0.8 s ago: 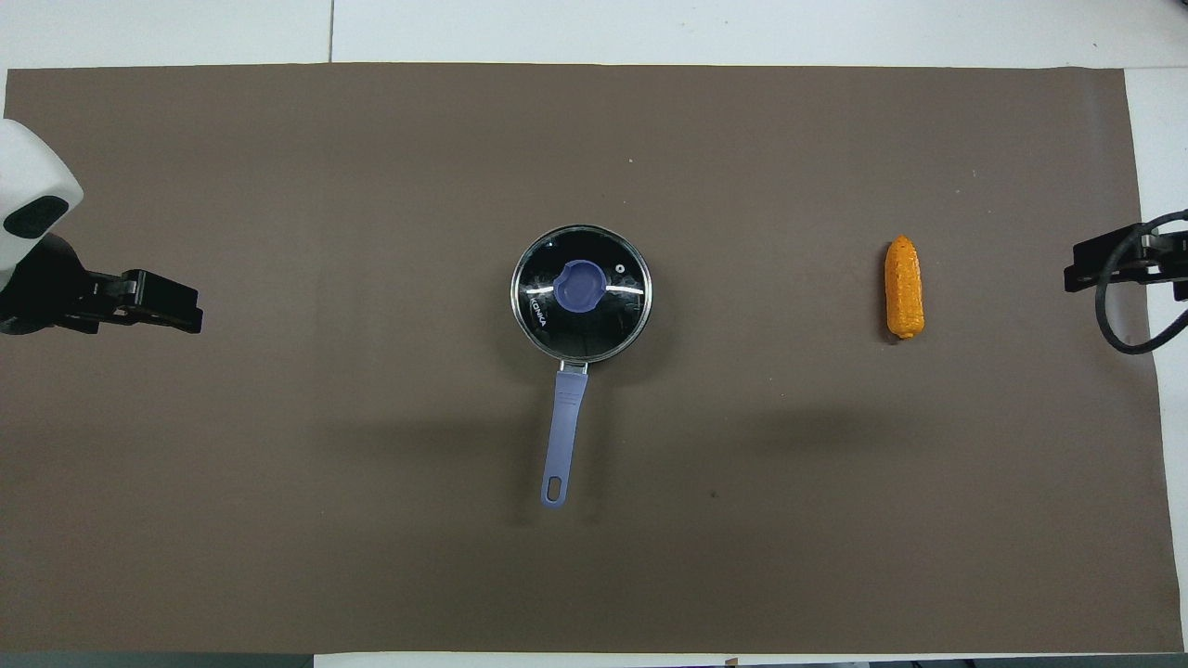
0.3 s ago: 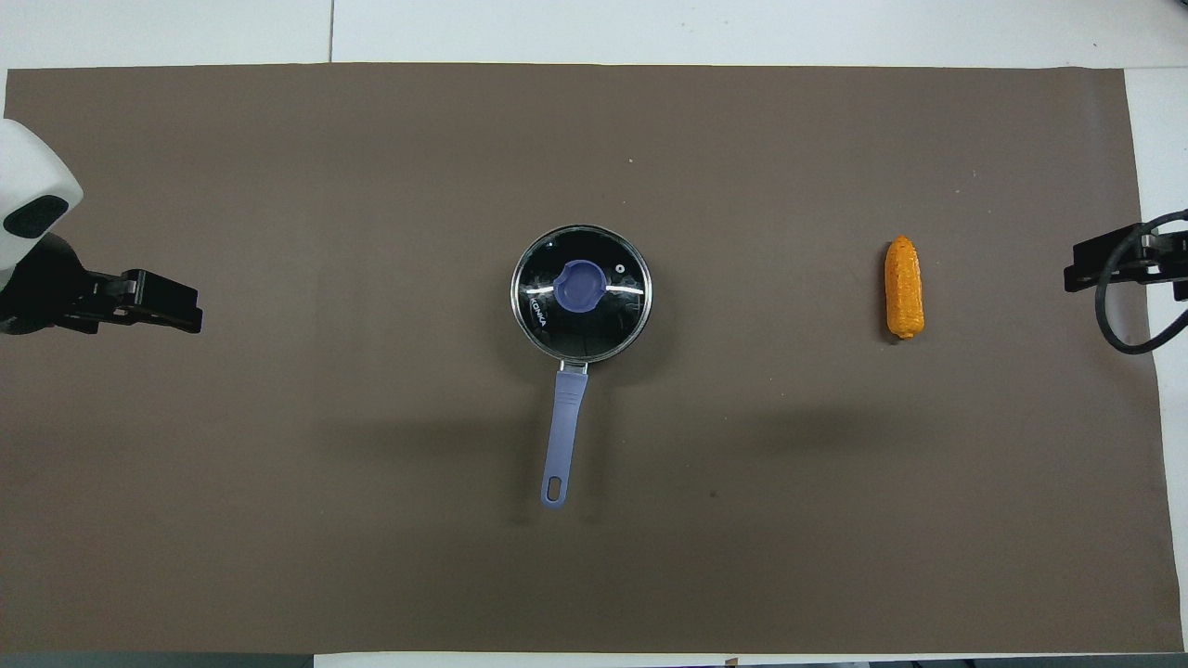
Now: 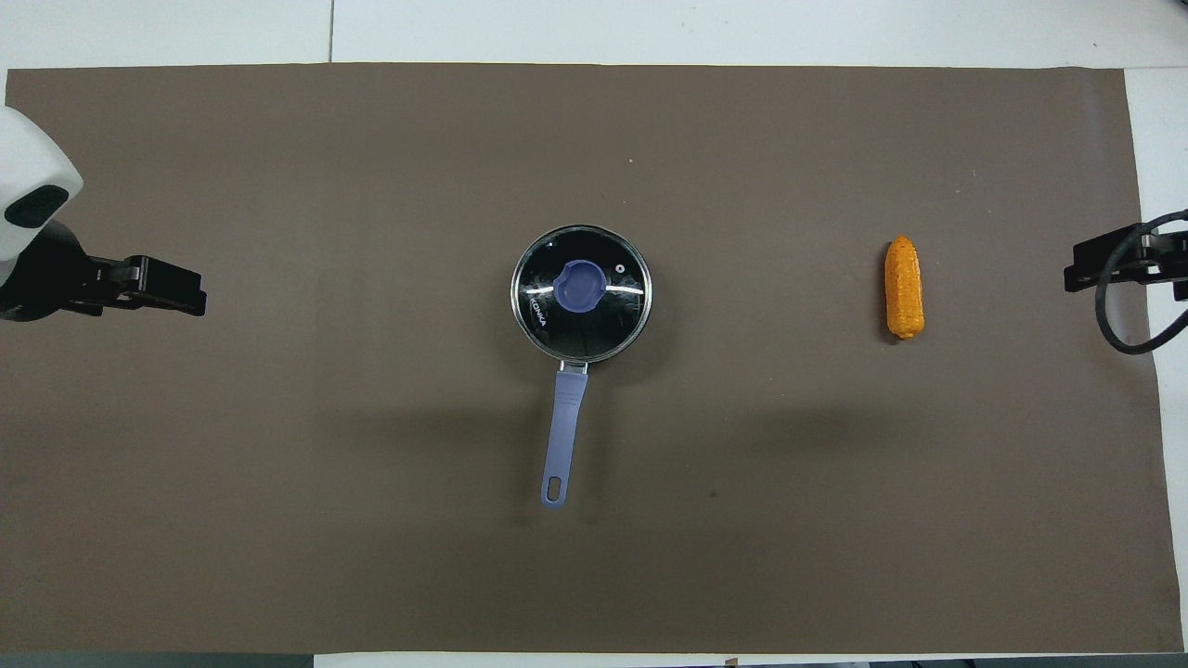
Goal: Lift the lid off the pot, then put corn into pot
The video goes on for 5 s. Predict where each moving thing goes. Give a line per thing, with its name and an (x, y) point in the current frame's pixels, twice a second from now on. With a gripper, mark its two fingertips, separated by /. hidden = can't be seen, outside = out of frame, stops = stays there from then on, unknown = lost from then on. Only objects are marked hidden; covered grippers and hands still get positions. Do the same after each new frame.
glass lid with blue knob: (581, 293) (581, 293) (581, 293) (581, 293) (581, 293) (581, 293) (580, 294) (580, 296) (583, 292) (547, 278) (367, 248)
orange corn cob: (904, 288) (904, 288) (904, 288) (904, 288) (904, 288) (859, 269) (813, 257) (776, 266) (763, 267) (739, 269) (644, 296)
robot's left gripper: (193, 304)/(96, 305) (378, 302)/(288, 298) (544, 272)/(464, 280) (611, 272)/(537, 285) (621, 280)/(549, 293) (620, 283)/(548, 296) (611, 288)/(555, 298) (600, 293)/(563, 300) (598, 294)/(565, 300) (574, 273)/(540, 280) (381, 220)/(346, 223)
robot's right gripper: (1176, 288)/(1073, 280) (1072, 262)/(980, 267) (953, 272)/(882, 277) (942, 290)/(880, 292) (916, 294)/(885, 295) (899, 266)/(868, 270) (829, 277)/(795, 279) (793, 290)/(758, 290) (787, 292)/(752, 291) (756, 292)/(722, 291) (694, 291)/(661, 289)

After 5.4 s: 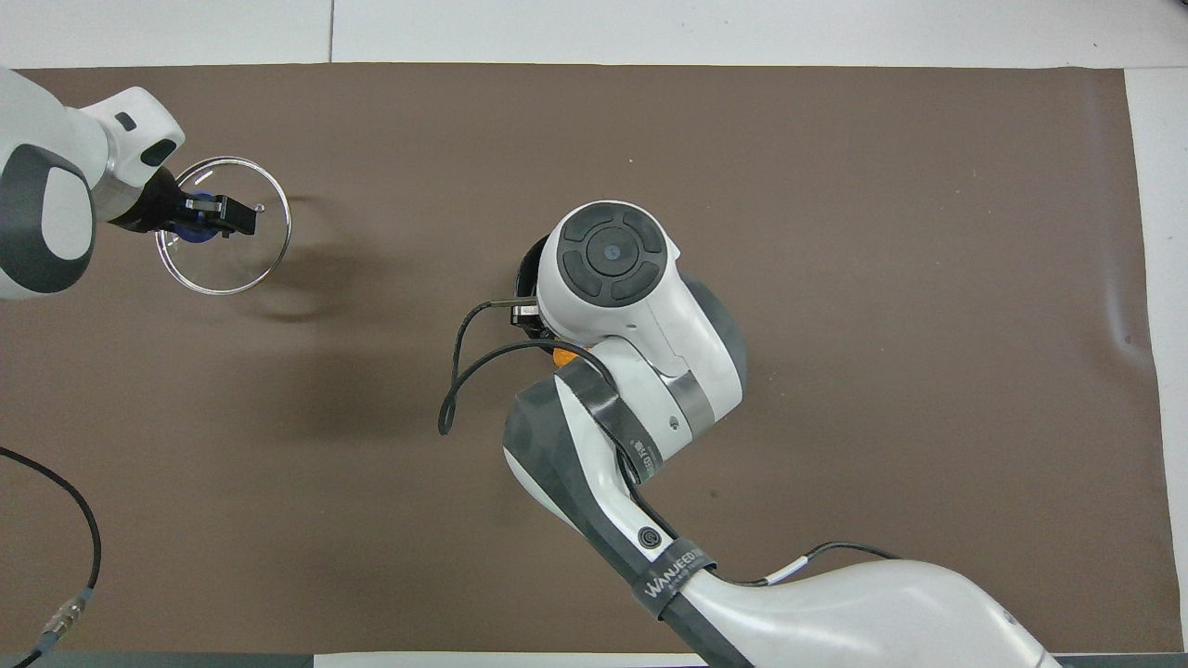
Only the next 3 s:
glass lid with blue knob: (223, 225) (242, 273) stops
orange corn cob: (568, 317) (570, 299) (577, 279) (577, 293) (579, 301) stops
robot's left gripper: (232, 232)/(200, 231) (250, 276)/(216, 274) (240, 257)/(172, 252) (193, 250)/(114, 245) (156, 286)/(65, 286) (192, 308)/(98, 311) (185, 315)/(84, 316)
robot's right gripper: (587, 323)/(556, 322) (587, 304)/(558, 303) (591, 282)/(562, 280) (626, 275)/(557, 271) (801, 258)/(719, 246) (1073, 288)/(972, 272) outside/(1095, 298)

